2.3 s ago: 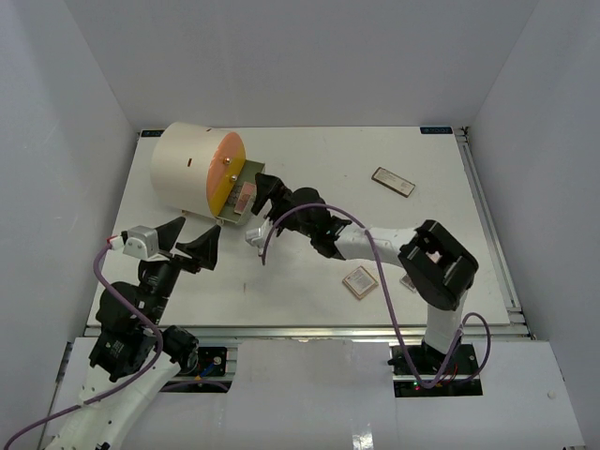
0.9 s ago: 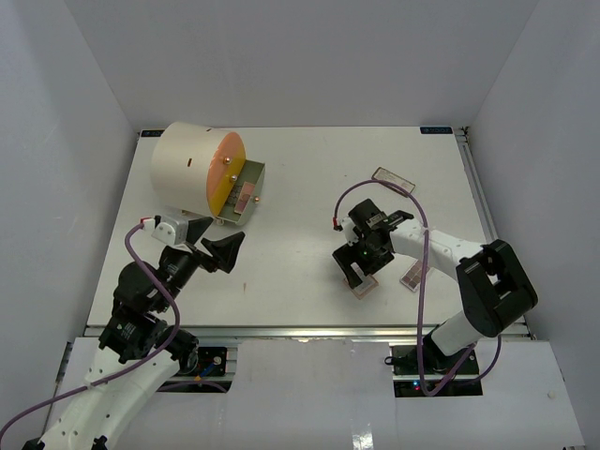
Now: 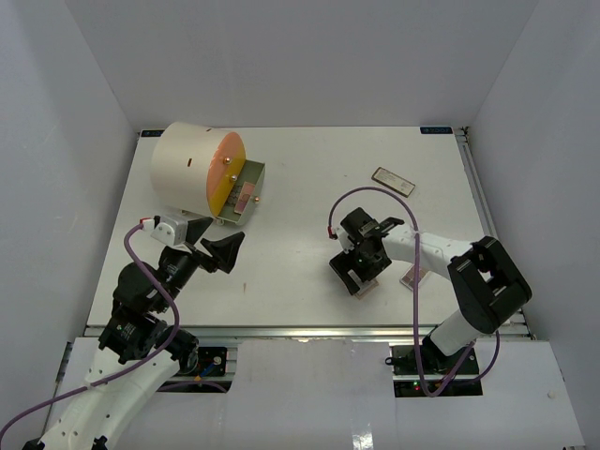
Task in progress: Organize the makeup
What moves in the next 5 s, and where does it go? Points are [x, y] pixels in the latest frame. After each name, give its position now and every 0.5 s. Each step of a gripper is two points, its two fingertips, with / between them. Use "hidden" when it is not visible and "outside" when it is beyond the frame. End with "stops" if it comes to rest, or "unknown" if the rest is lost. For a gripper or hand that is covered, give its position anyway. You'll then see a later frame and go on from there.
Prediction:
small square makeup compact: [360, 282] [360, 278] [360, 273] hidden [239, 178] [239, 179] [241, 183] [245, 188] hidden hidden hidden
robot's left gripper: [213, 217]/[243, 231] [213, 217]/[243, 231] [210, 217]/[239, 232] [196, 216]/[227, 227] [193, 215]/[225, 224] [193, 215]/[225, 224] [193, 214]/[225, 224] [194, 214]/[226, 223] [229, 216]/[253, 226] [254, 200]/[266, 204] [247, 203]/[264, 210]
robot's right gripper: [351, 292]/[372, 276] [354, 291]/[371, 276] [340, 236]/[354, 216] [264, 164]/[276, 141] [242, 198]/[249, 178] [234, 189]/[243, 170] [234, 191]/[246, 172] [241, 203]/[253, 182] [293, 193]/[300, 168] [342, 237]/[346, 209] [347, 237]/[349, 209]

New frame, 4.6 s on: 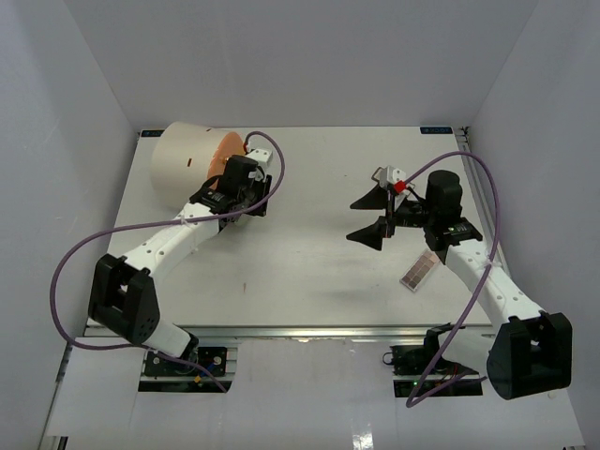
robot's left gripper: [253, 201]/[266, 205] [247, 204]/[265, 210] [241, 200]/[263, 207] [234, 196]/[258, 203] [246, 202]/[257, 206] [257, 205]/[260, 206] [252, 191]/[278, 201] [244, 200]/[270, 214] [229, 207]/[257, 222] [225, 206]/[255, 220] [222, 206]/[252, 220]
robot's right gripper: [345, 236]/[348, 207] [347, 236]/[350, 209] [350, 234]/[352, 207] [349, 235]/[352, 208] [349, 235]/[352, 209] [350, 235]/[352, 209] [352, 226]/[360, 202] [399, 266]/[405, 237] [427, 289]/[411, 263] [424, 286]/[407, 261] [427, 282]/[415, 266]

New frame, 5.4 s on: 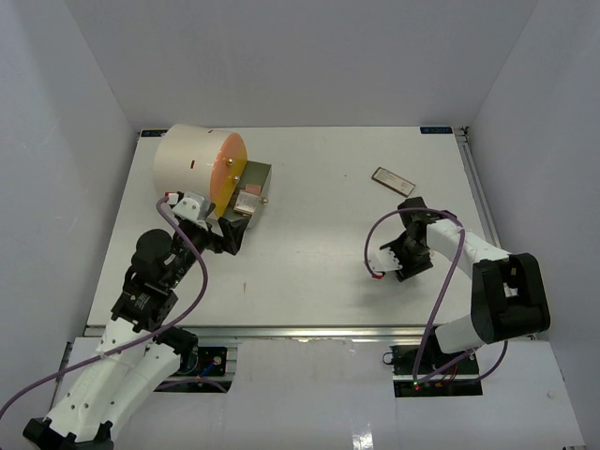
clear pink-brown eyeshadow palette: [415, 262] hidden [258, 177] [252, 186] [245, 195] stops
long dark-edged makeup palette: [393, 182] [393, 182] [393, 182] [393, 182] [393, 182] [393, 182] [393, 182] [393, 182] [393, 182] [392, 183] [365, 192]
robot's left gripper: [216, 204]/[247, 218] [184, 203]/[220, 210] [164, 203]/[201, 205] [161, 203]/[198, 204] [161, 203]/[198, 204] [165, 204]/[202, 205] [177, 203]/[213, 207] stops
robot's right gripper: [413, 268]/[403, 252] [326, 193]/[315, 177] [264, 186]/[252, 176] [254, 192]/[242, 184] [257, 195]/[239, 183] [308, 176]/[303, 147] [388, 174]/[405, 157] [388, 188]/[401, 170] [389, 193]/[403, 174] [390, 190]/[398, 180] [367, 200]/[374, 188]

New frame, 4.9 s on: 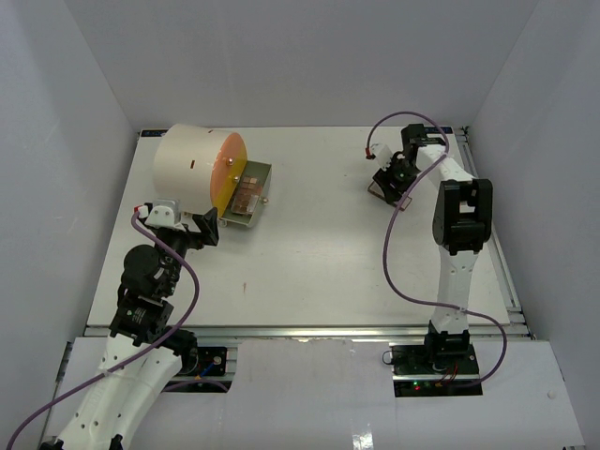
long dark-edged makeup palette: [390, 195] [296, 185] [249, 174] [248, 174] [250, 189] [248, 195] [252, 201] stops
robot's left gripper: [180, 203]/[215, 207] [178, 203]/[214, 207] [174, 203]/[210, 205] [173, 203]/[209, 205] [172, 203]/[208, 205] [172, 203]/[208, 205] [186, 202]/[220, 207] [250, 202]/[265, 208] [267, 200]/[273, 201] [260, 198]/[267, 199] [255, 196]/[266, 197]
robot's right gripper: [386, 201]/[394, 191] [296, 193]/[302, 182] [247, 178]/[256, 180] [243, 173]/[252, 180] [237, 175]/[252, 185] [239, 175]/[255, 184] [255, 176]/[269, 165] [327, 219]/[330, 200] [352, 220]/[355, 199] [355, 219]/[358, 198] [356, 218]/[360, 197]

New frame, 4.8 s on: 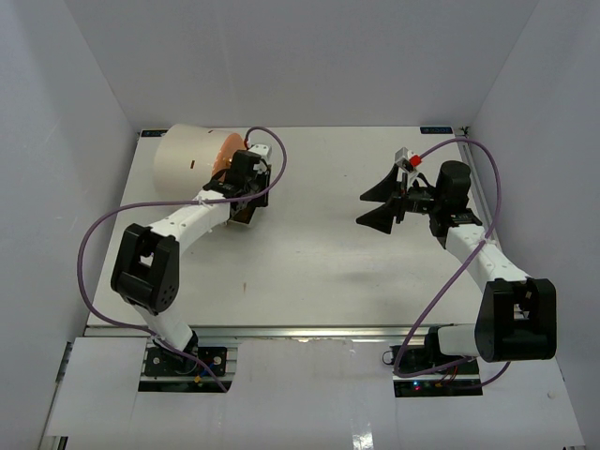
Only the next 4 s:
gray-green drawer with gold knob: [247, 195] [247, 195] [247, 195] [243, 192] [230, 188] [223, 186] stops
robot's left gripper: [257, 196]/[266, 197] [253, 196]/[266, 199] [281, 194]/[284, 195] [276, 213]/[277, 213] [248, 197]/[267, 203] [243, 195]/[266, 203] [278, 198]/[299, 215] [241, 209]/[266, 232] [234, 210]/[261, 229]
robot's right gripper: [356, 218]/[360, 197] [357, 218]/[361, 197] [359, 217]/[363, 196] [363, 215]/[367, 194] [363, 215]/[368, 194] [364, 215]/[369, 194] [374, 214]/[387, 196] [392, 219]/[416, 203] [394, 216]/[419, 205]

